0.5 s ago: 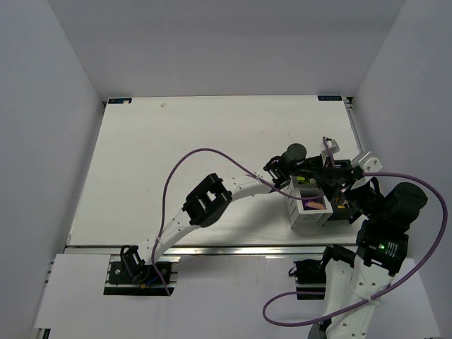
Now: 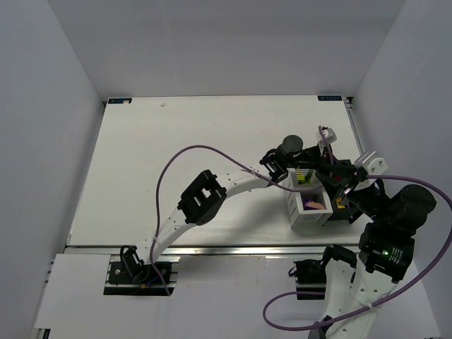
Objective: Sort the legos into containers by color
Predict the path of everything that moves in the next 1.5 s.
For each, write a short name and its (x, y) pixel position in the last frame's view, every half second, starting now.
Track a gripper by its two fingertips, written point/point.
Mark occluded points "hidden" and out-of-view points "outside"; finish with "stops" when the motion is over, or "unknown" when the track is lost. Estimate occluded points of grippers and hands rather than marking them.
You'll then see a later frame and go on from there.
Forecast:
robot's left gripper: (348, 172)/(348, 172) (326, 141)/(330, 146) (220, 119)/(246, 121) (160, 168)/(187, 170)
robot's right gripper: (316, 170)/(325, 162) (321, 164)/(336, 154) (327, 151)/(352, 146) (325, 156)/(348, 156)

